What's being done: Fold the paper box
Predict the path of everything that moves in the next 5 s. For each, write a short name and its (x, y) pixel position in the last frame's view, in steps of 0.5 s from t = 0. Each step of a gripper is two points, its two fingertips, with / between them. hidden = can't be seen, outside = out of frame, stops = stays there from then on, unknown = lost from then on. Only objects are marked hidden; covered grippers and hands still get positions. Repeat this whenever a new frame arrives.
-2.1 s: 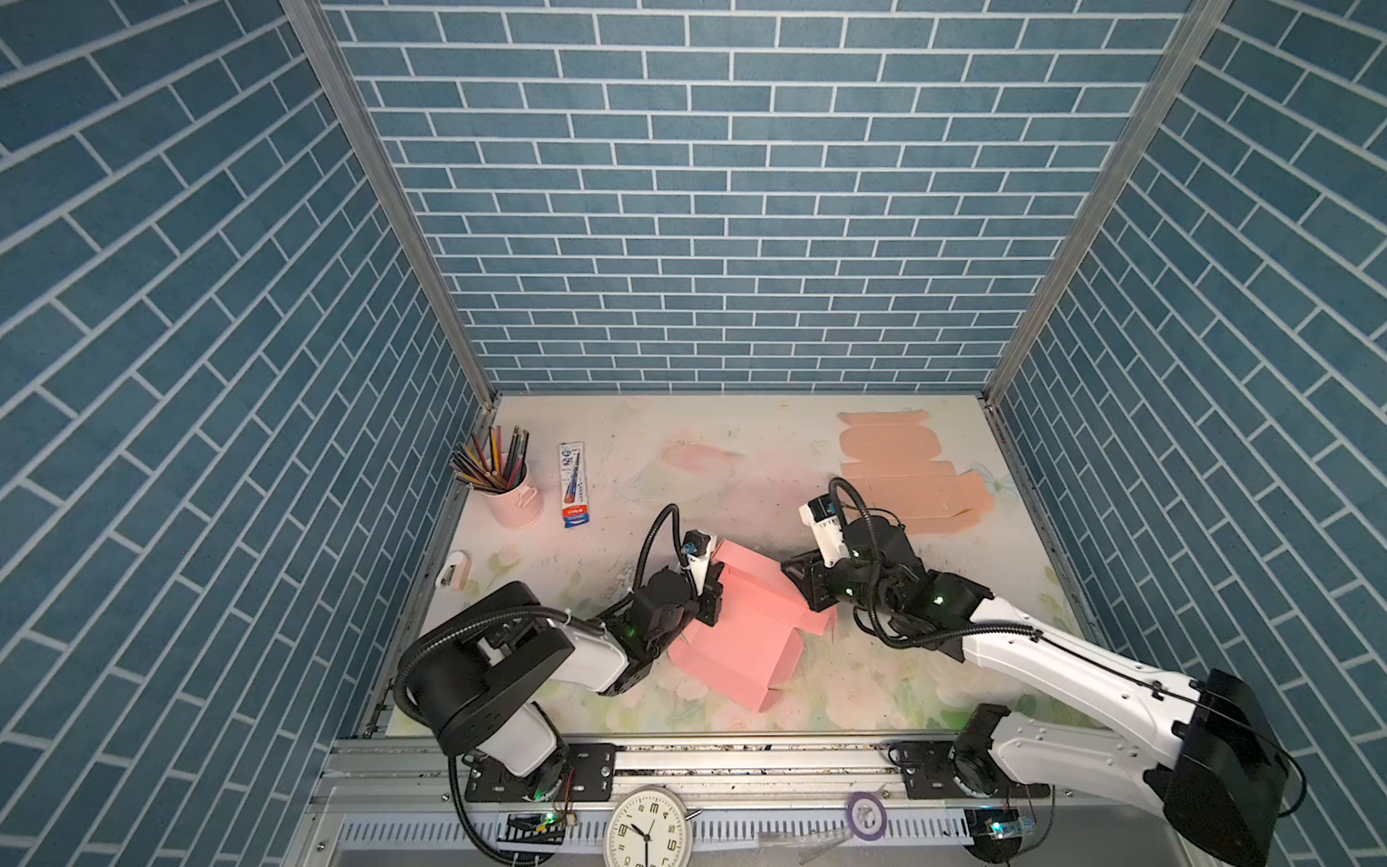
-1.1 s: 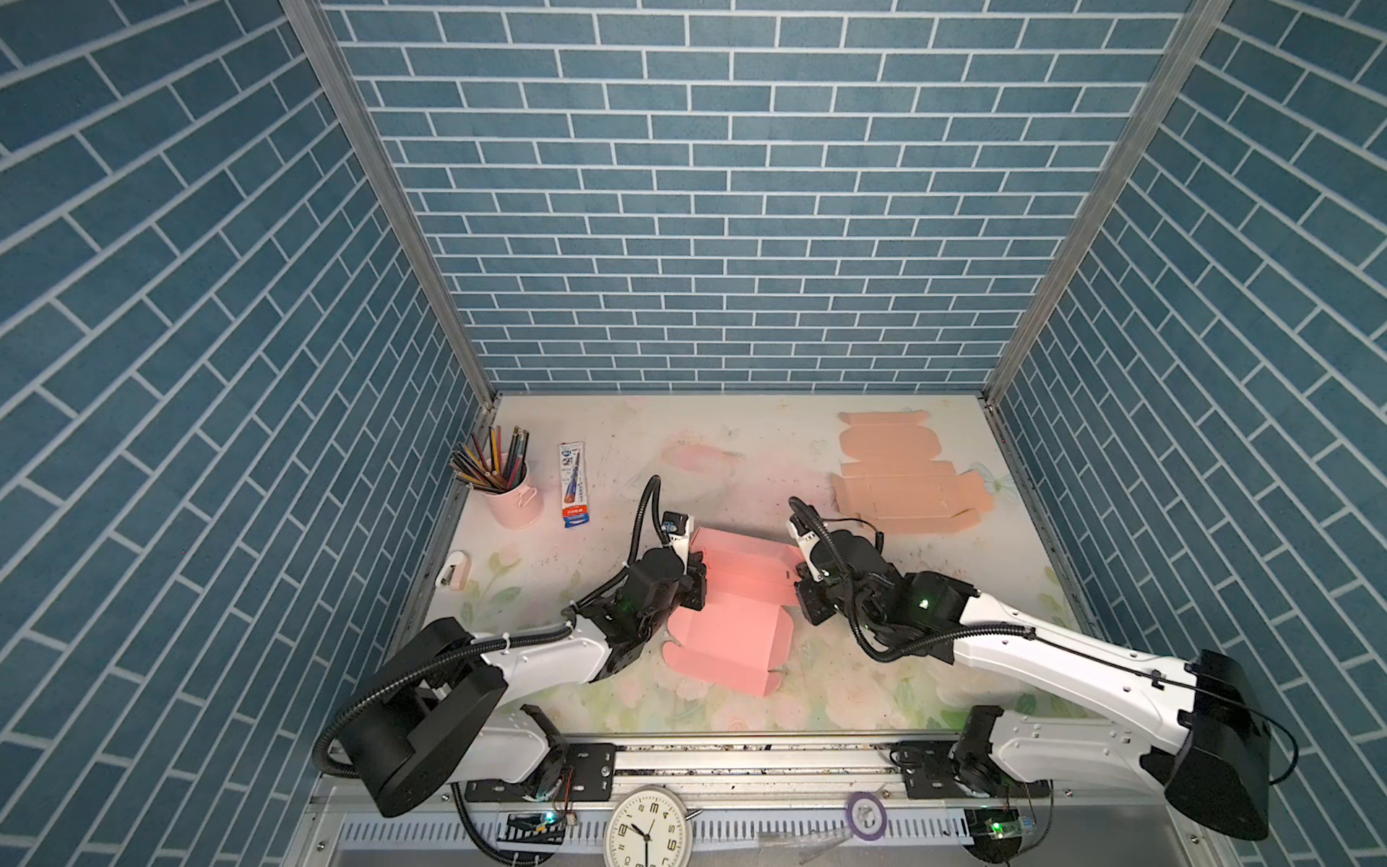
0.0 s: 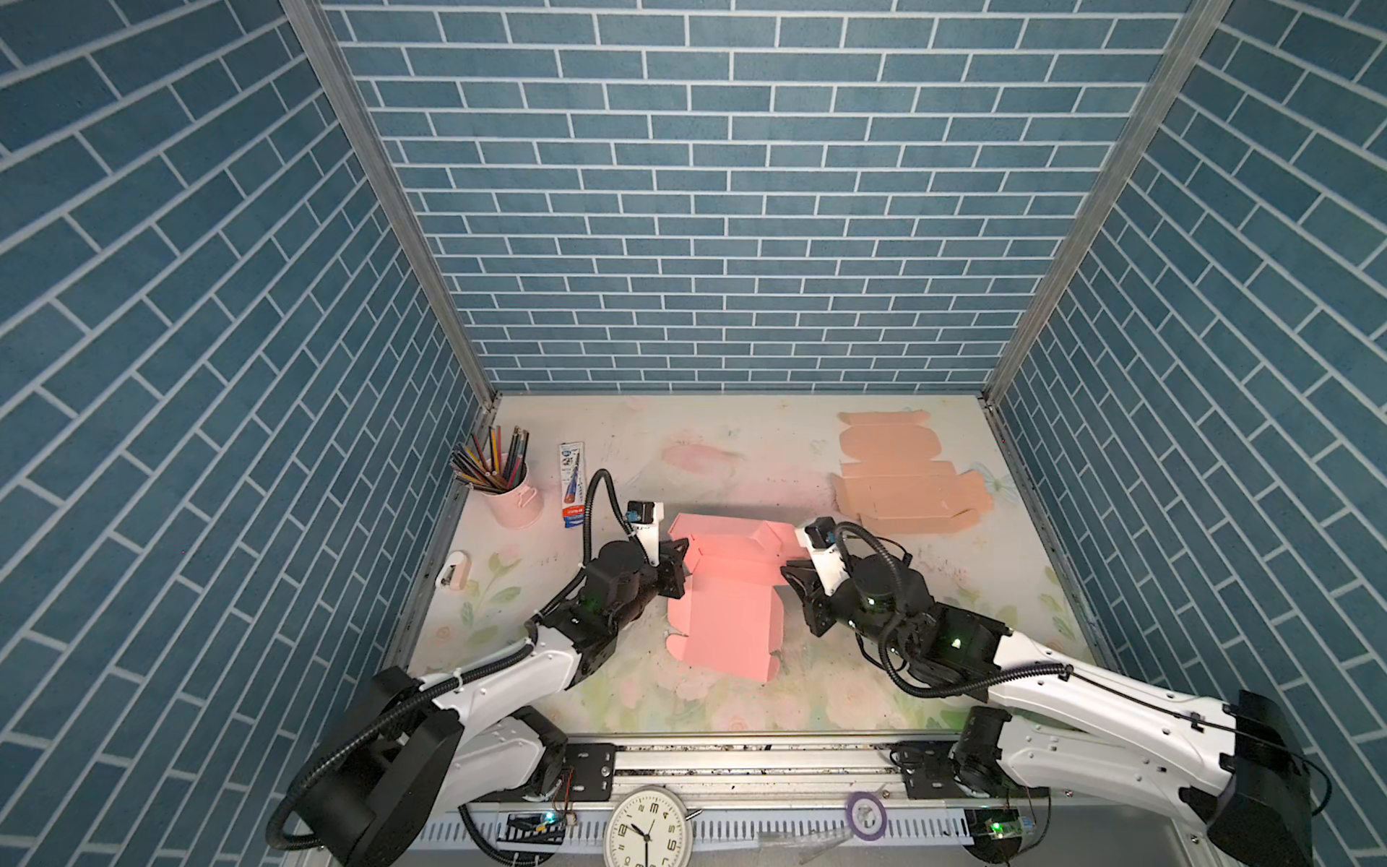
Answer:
pink paper box: (730, 592) (715, 564) (726, 574) (728, 577) (730, 578) (728, 575) (720, 573) (717, 579) stops
robot's left gripper: (683, 540)/(686, 541) (662, 521)/(664, 521) (675, 526)/(677, 526) (683, 523)/(685, 524) (684, 523)/(686, 523) (682, 522)/(684, 522) (672, 523)/(674, 523) (669, 535)/(671, 535) (671, 541)/(673, 541) stops
robot's right gripper: (782, 570)/(788, 565) (803, 577)/(816, 565) (794, 568)/(804, 556) (781, 558)/(789, 542) (775, 554)/(781, 545) (780, 556)/(786, 547) (801, 563)/(808, 555) (798, 559)/(806, 552) (786, 548)/(794, 539) (769, 547)/(777, 540) (759, 549)/(765, 543)

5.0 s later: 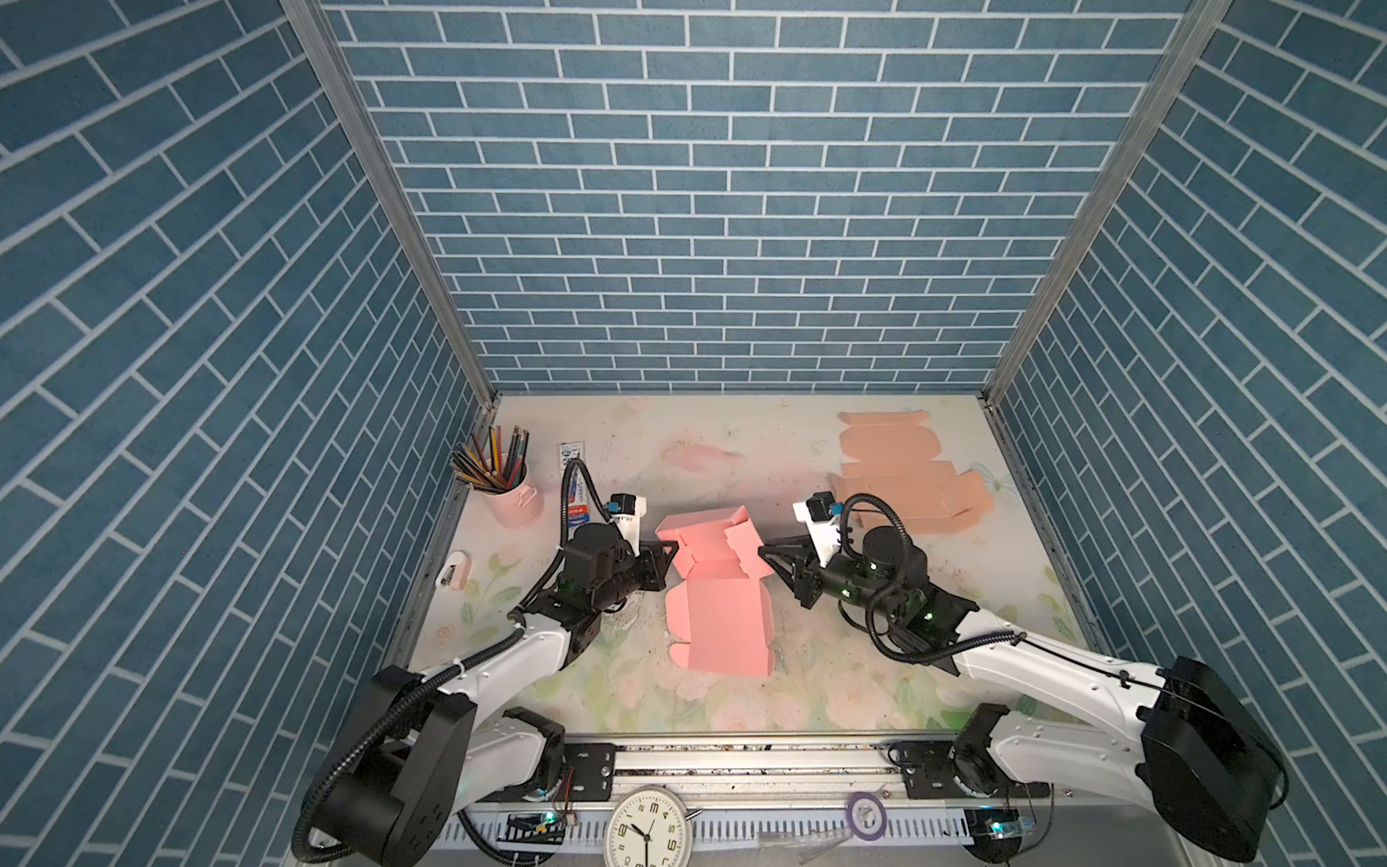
pink paper box: (715, 590) (717, 587) (724, 587) (730, 592) (736, 594) (738, 594) (737, 597) (737, 604) (745, 621) (749, 633) (748, 635)
robot's left gripper: (675, 546)/(678, 546) (675, 547)/(677, 547) (677, 552)/(679, 552) (677, 556)/(679, 555) (681, 557)/(683, 557) (683, 556)/(685, 556) (681, 554)/(683, 554) (684, 544)/(687, 544) (725, 561)/(727, 562) (732, 571)/(734, 573) (729, 573)/(735, 577)
robot's right gripper: (759, 549)/(765, 543) (740, 541)/(753, 533) (744, 532)/(757, 525) (752, 522)/(755, 520) (757, 523)/(763, 520) (761, 520)/(763, 519) (750, 530)/(764, 522) (749, 536)/(784, 519) (766, 537)/(796, 524) (757, 557)/(786, 543) (753, 568)/(781, 553)

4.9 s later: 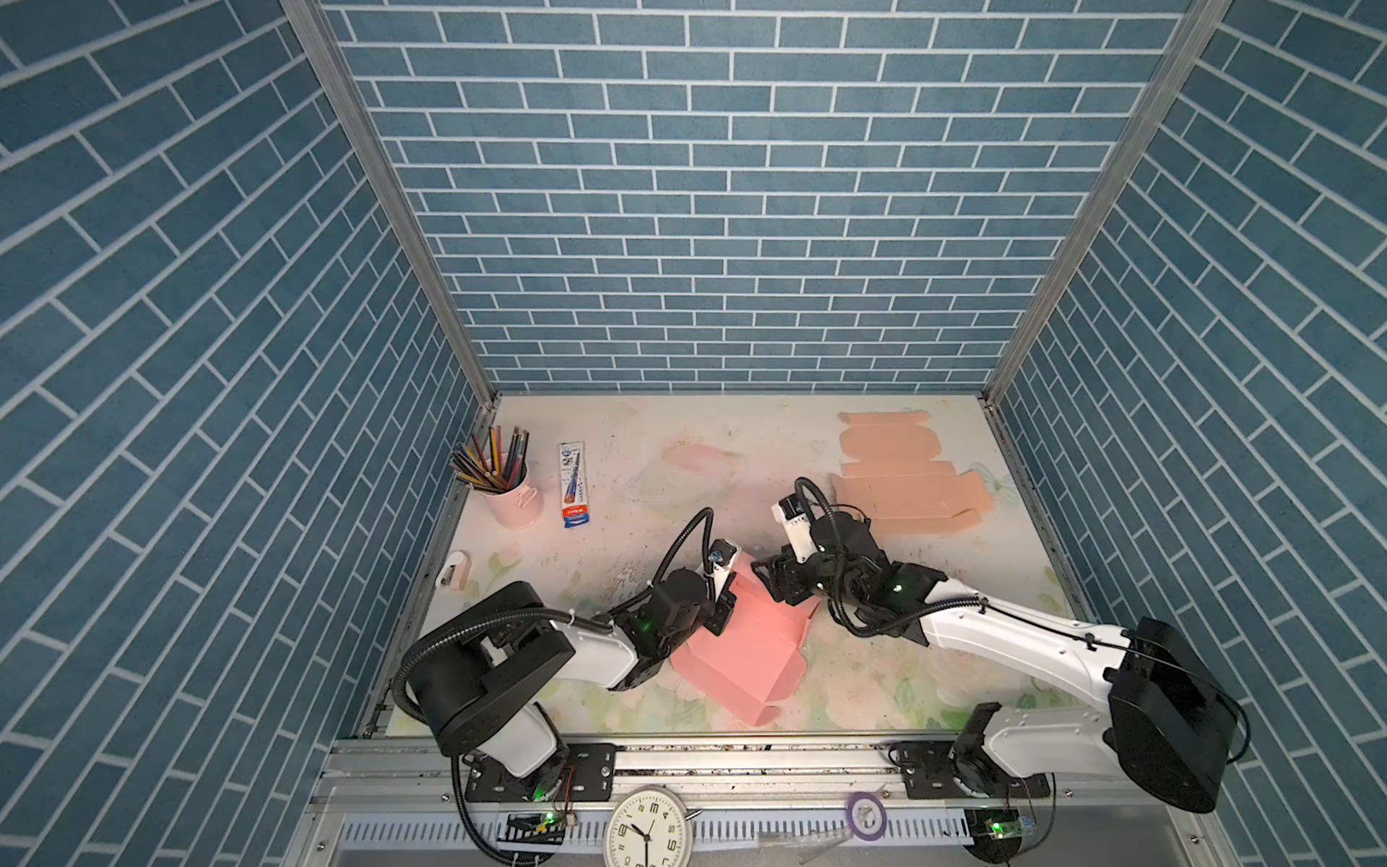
pink paper box: (748, 635) (748, 637) (748, 639) (746, 641) (747, 639) (752, 628) (758, 619) (765, 610) stops
robot's left gripper: (731, 573)/(734, 576) (730, 573)/(738, 579) (725, 578)/(735, 586) (721, 586)/(733, 594) (709, 591)/(722, 598) (687, 580)/(714, 588) (669, 589)/(701, 593) (666, 603)/(698, 604) (671, 619)/(703, 616) (682, 630)/(710, 622) (698, 623)/(721, 615)
robot's right gripper: (753, 565)/(782, 551) (751, 572)/(779, 557) (751, 580)/(779, 564) (750, 588)/(777, 572) (754, 587)/(779, 572) (767, 573)/(788, 563) (790, 570)/(809, 564) (809, 572)/(828, 568) (816, 577)/(836, 573) stops

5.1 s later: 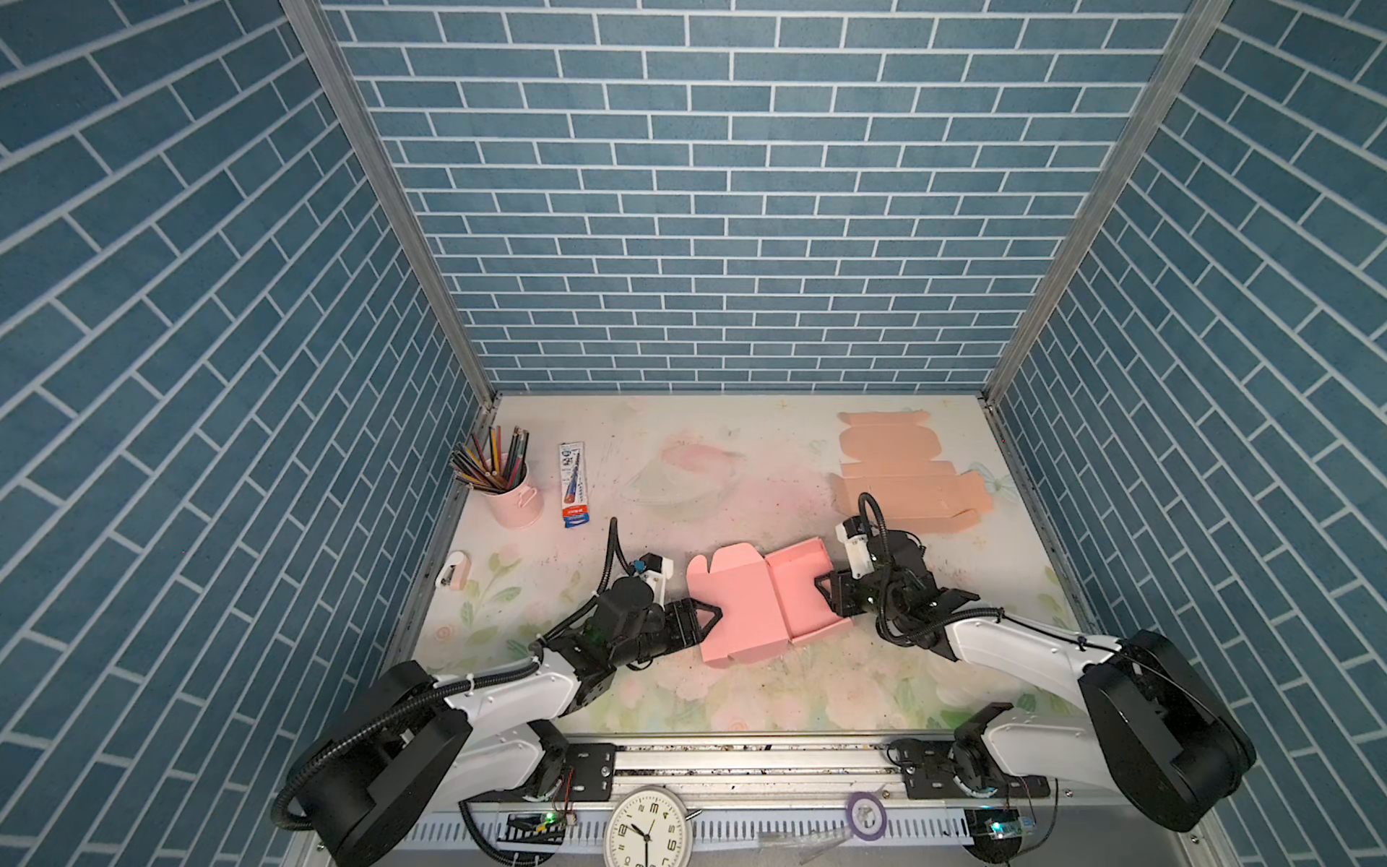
pink paper box: (769, 600) (772, 598) (774, 596) (775, 592) (769, 581) (759, 572) (749, 580) stops
robot's left gripper: (701, 621)/(721, 613) (708, 619)/(716, 615) (709, 616)/(713, 614) (715, 601)/(716, 600) (716, 581)/(717, 581) (718, 559)/(719, 559) (711, 562)/(712, 563) (710, 564)/(711, 565) (708, 564)/(709, 565) (706, 561)/(711, 565) (680, 564)/(712, 579)
robot's right gripper: (816, 581)/(835, 578) (814, 583)/(835, 579) (813, 578)/(840, 573) (828, 571)/(855, 565) (827, 560)/(853, 549) (798, 539)/(820, 511) (773, 535)/(789, 501) (761, 542)/(766, 520) (762, 540)/(763, 532) (765, 533)/(766, 532) (792, 540)/(792, 539)

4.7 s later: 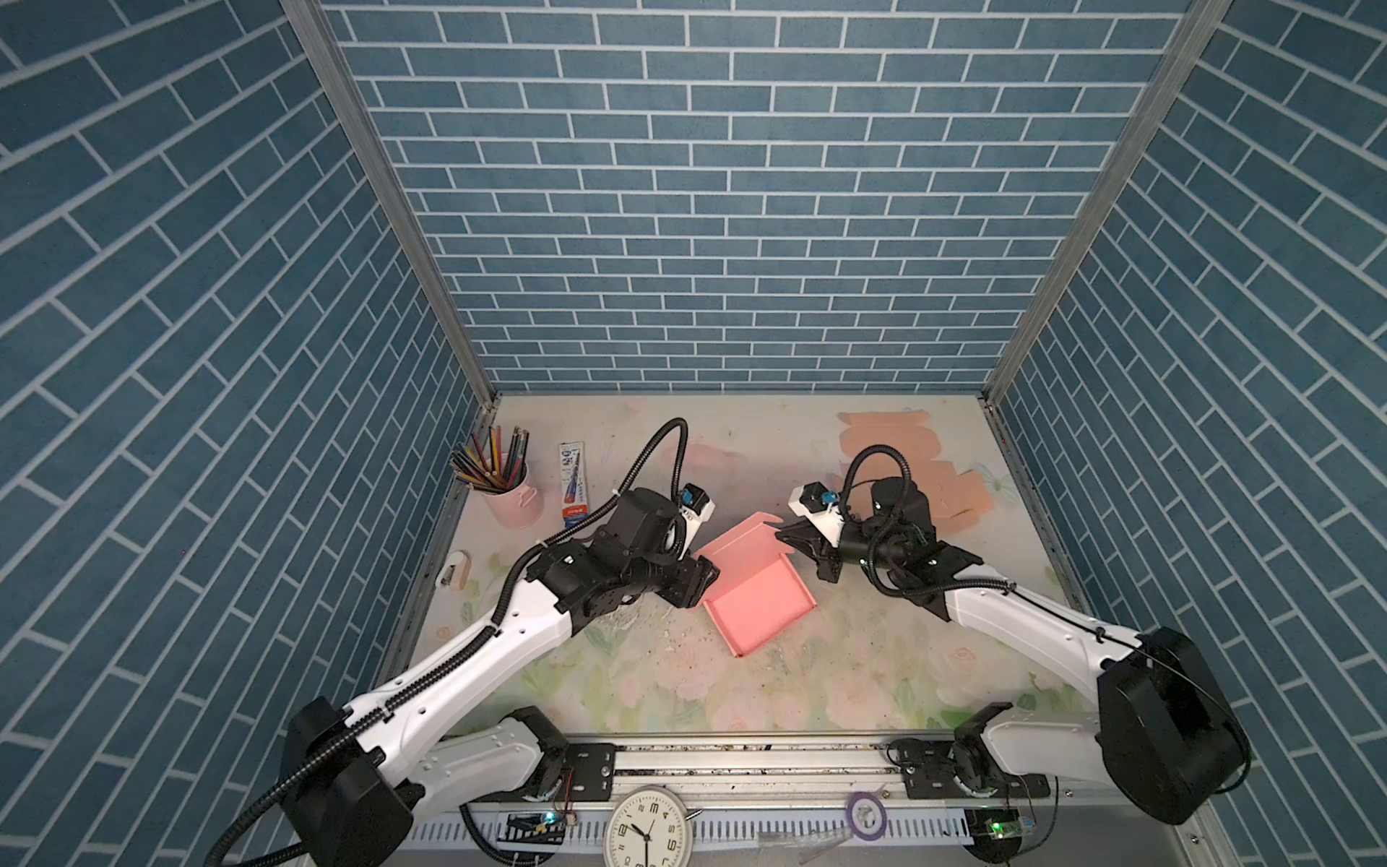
pink paper box: (752, 583) (753, 583) (756, 582) (758, 579) (759, 579) (760, 579) (759, 573) (756, 562) stops
robot's left gripper: (687, 556)/(717, 574) (675, 568)/(706, 579) (686, 563)/(705, 568) (695, 567)/(702, 569) (697, 567)/(700, 569) (700, 568)/(701, 568) (704, 568)/(704, 568) (707, 541)/(708, 541) (708, 525)/(708, 525) (712, 539)/(713, 539) (714, 552)/(715, 553)
robot's right gripper: (778, 534)/(778, 533) (798, 549)/(798, 548) (802, 547)/(803, 547) (804, 545)/(804, 544) (805, 545)/(806, 544) (805, 546)/(806, 545) (807, 542)/(807, 541) (795, 516)/(796, 516) (789, 523)/(793, 520) (789, 526)/(794, 522) (793, 544)/(798, 540)

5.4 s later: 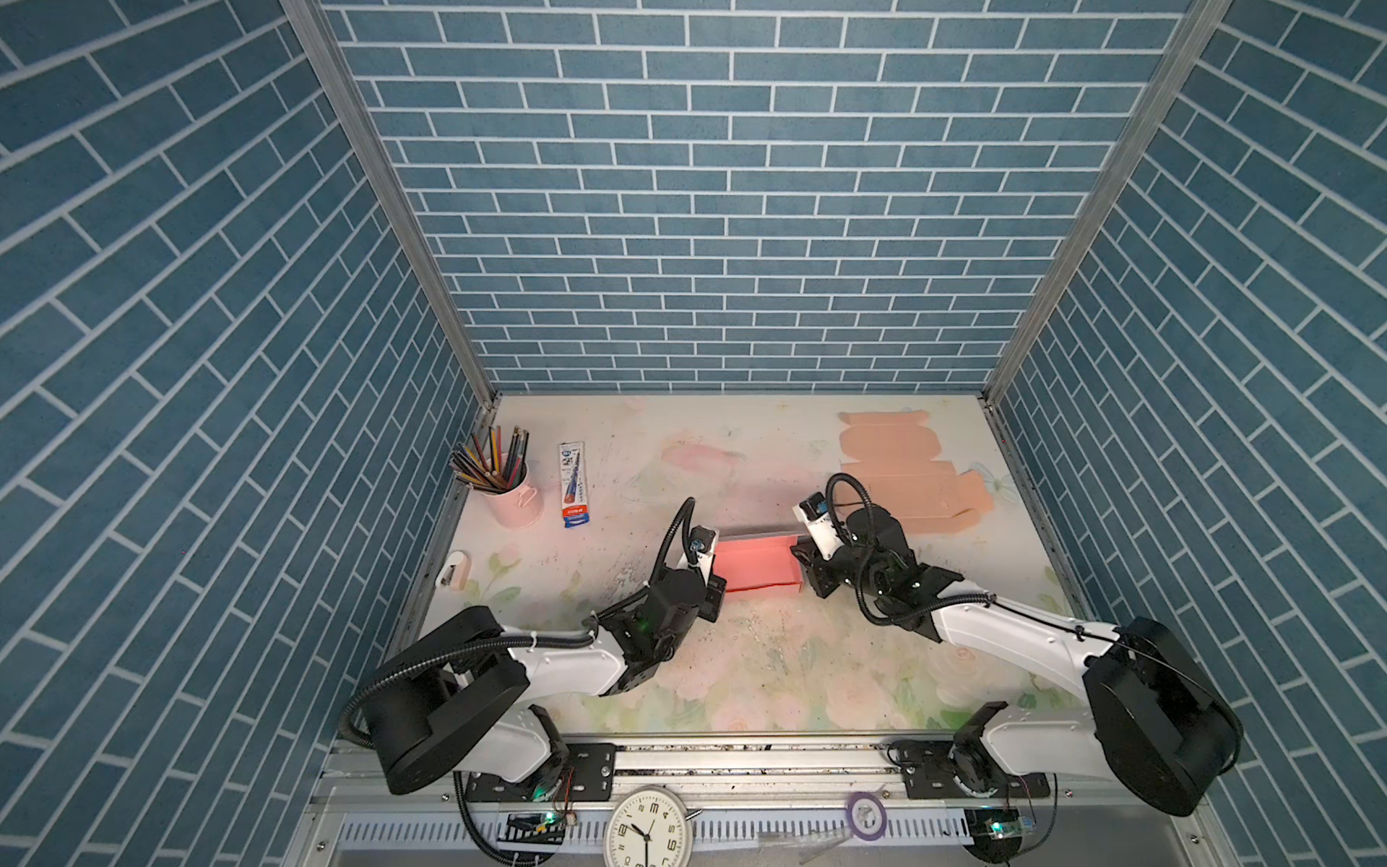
robot's left gripper: (713, 558)/(713, 558) (715, 568)/(716, 569) (712, 573)/(717, 575) (701, 572)/(734, 588) (702, 560)/(747, 584) (707, 535)/(752, 556) (702, 514)/(743, 524) (692, 540)/(732, 548) (687, 558)/(726, 565) (690, 565)/(727, 572) (692, 572)/(726, 578)
robot's right gripper: (791, 550)/(796, 546) (800, 571)/(806, 567) (808, 581)/(822, 571) (813, 587)/(829, 575) (811, 585)/(832, 570) (806, 552)/(833, 538) (805, 523)/(832, 513) (798, 533)/(823, 523) (797, 556)/(821, 547) (794, 566)/(818, 556) (791, 571)/(814, 562)

